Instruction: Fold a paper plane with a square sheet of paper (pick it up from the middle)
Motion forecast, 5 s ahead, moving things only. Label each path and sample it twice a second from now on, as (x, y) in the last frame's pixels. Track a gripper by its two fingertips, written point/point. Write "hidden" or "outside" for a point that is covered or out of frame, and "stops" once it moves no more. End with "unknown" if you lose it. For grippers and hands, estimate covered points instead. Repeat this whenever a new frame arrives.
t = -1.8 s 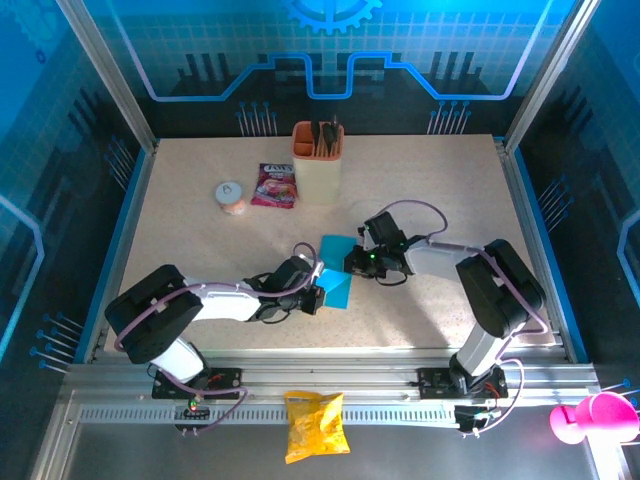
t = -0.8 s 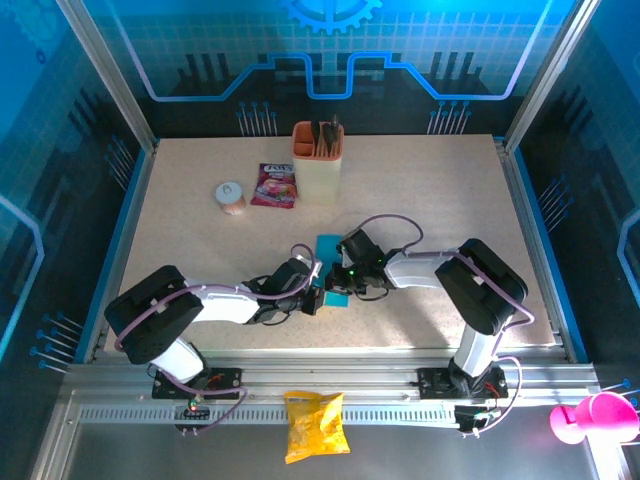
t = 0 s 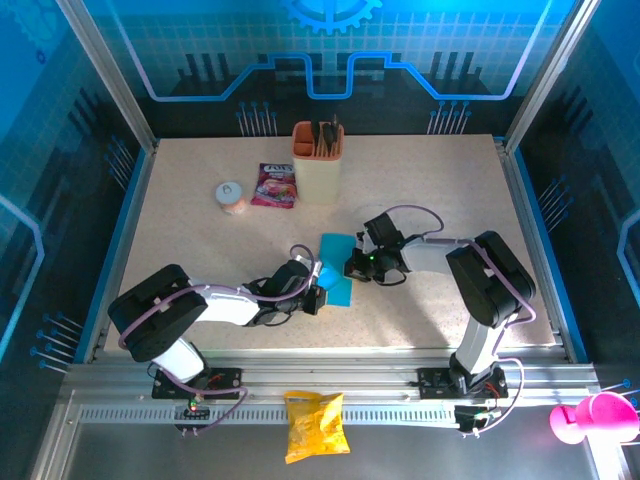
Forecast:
blue sheet of paper: (335, 269) (337, 272) (338, 275) (338, 278) (337, 282) stops
robot's left gripper: (323, 296)/(324, 296) (323, 296)/(324, 297) (327, 306)/(327, 306) (314, 305)/(320, 306) (314, 298)/(319, 298) (324, 309)/(324, 310) (325, 308)/(326, 308) (335, 289)/(340, 290) (327, 279)/(331, 280) (324, 252)/(326, 252) (330, 261)/(331, 262)
robot's right gripper: (347, 275)/(347, 275) (367, 266)/(367, 266) (341, 277)/(341, 277) (343, 284)/(343, 284) (343, 284)/(343, 284) (339, 276)/(339, 276) (326, 267)/(326, 267) (353, 261)/(353, 261) (367, 286)/(368, 286) stops

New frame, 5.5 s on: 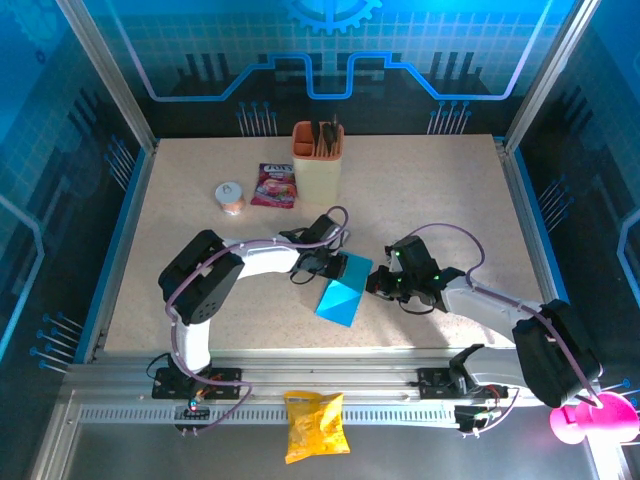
blue sheet of paper: (345, 288) (341, 288) (338, 285) stops
robot's left gripper: (339, 270)/(340, 270) (330, 271)/(330, 271) (320, 273)/(321, 273) (314, 274)/(318, 273) (311, 282)/(314, 281) (318, 283)/(319, 283) (322, 278)/(322, 278) (320, 266)/(321, 266) (318, 255)/(319, 255) (307, 233)/(307, 233) (304, 248)/(306, 248)
robot's right gripper: (367, 287)/(367, 287) (339, 303)/(339, 303) (323, 311)/(323, 311) (324, 312)/(324, 312) (321, 312)/(321, 312) (322, 312)/(322, 312) (322, 311)/(322, 311) (323, 311)/(323, 311) (323, 310)/(323, 310) (323, 310)/(323, 310) (323, 294)/(323, 294)

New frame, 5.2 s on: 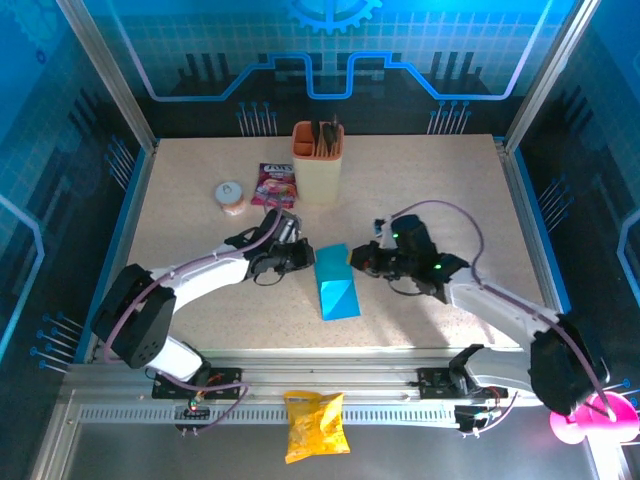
blue sheet of paper: (337, 282) (337, 282) (337, 282) (339, 283) (340, 282) (340, 281) (353, 276) (374, 268) (395, 260) (385, 272) (354, 290)
robot's left gripper: (310, 259)/(312, 258) (330, 283)/(332, 283) (329, 288)/(331, 288) (332, 290)/(333, 290) (334, 290)/(335, 290) (334, 289)/(335, 289) (334, 289)/(335, 289) (325, 283)/(328, 283) (285, 266)/(291, 263) (262, 276)/(270, 273) (252, 281)/(259, 278)
robot's right gripper: (348, 261)/(348, 261) (369, 286)/(374, 289) (358, 294)/(365, 297) (353, 294)/(364, 299) (351, 293)/(361, 298) (341, 278)/(350, 282) (343, 272)/(349, 274) (353, 273)/(353, 273) (391, 238)/(391, 238) (385, 265)/(386, 265) (327, 291)/(341, 287)

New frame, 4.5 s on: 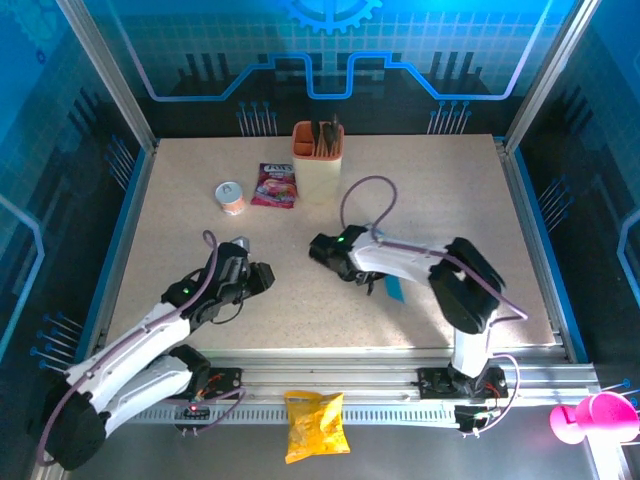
blue sheet of paper: (385, 272) (354, 290) stops
robot's left gripper: (263, 276)/(270, 273) (252, 281)/(259, 277) (273, 277)/(282, 274) (325, 253)/(333, 250) (354, 255)/(361, 254) (356, 258)/(363, 257) (368, 266)/(373, 265) (377, 274)/(382, 273) (373, 281)/(378, 281) (370, 282)/(374, 281) (374, 272)/(378, 271)
robot's right gripper: (386, 264)/(387, 264) (328, 291)/(342, 288) (360, 278)/(360, 278) (366, 279)/(366, 279) (365, 281)/(365, 281) (367, 270)/(367, 270) (366, 296)/(366, 296) (369, 302)/(369, 302) stops

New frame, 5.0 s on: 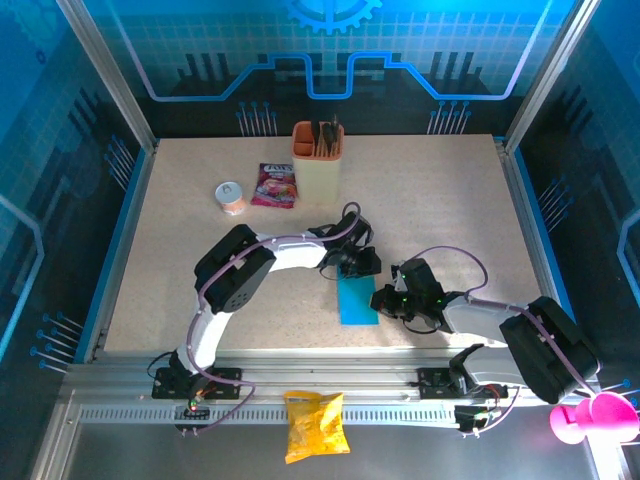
robot's left gripper: (374, 272)/(377, 271) (367, 258)/(370, 257) (362, 242)/(365, 241) (325, 247)/(332, 245) (327, 294)/(336, 292) (333, 304)/(342, 300) (333, 304)/(342, 301) (336, 303)/(345, 300) (339, 301)/(347, 298) (340, 304)/(341, 304) (341, 304)/(342, 304)
robot's right gripper: (372, 304)/(372, 304) (371, 303)/(371, 303) (371, 303)/(371, 303) (370, 302)/(370, 303) (369, 302)/(369, 302) (368, 302)/(368, 302) (367, 302)/(367, 302) (367, 302)/(367, 302) (367, 302)/(367, 302) (370, 299)/(374, 300) (347, 321)/(362, 315)

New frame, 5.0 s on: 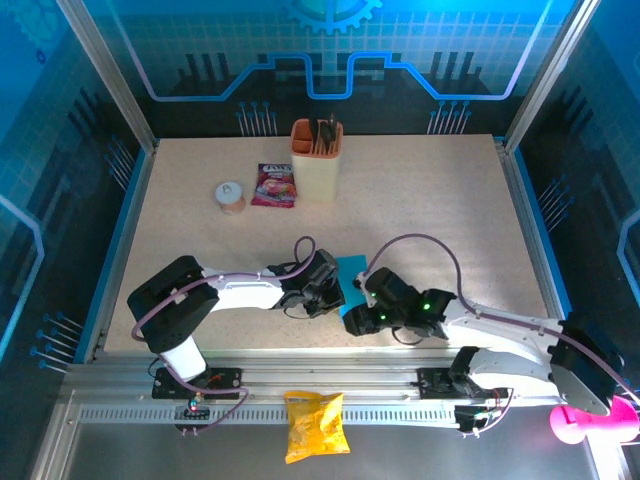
robot's left gripper: (341, 304)/(342, 304) (340, 306)/(341, 306) (340, 307)/(341, 307) (322, 294)/(331, 289) (336, 268)/(344, 264) (348, 269)/(355, 267) (346, 275)/(352, 273) stops
robot's right gripper: (347, 321)/(362, 315) (338, 325)/(354, 315) (346, 317)/(346, 317) (343, 317)/(343, 317) (337, 321)/(337, 321) (339, 318)/(339, 318) (344, 309)/(345, 308) (351, 300)/(351, 300) (356, 301)/(356, 301) stops

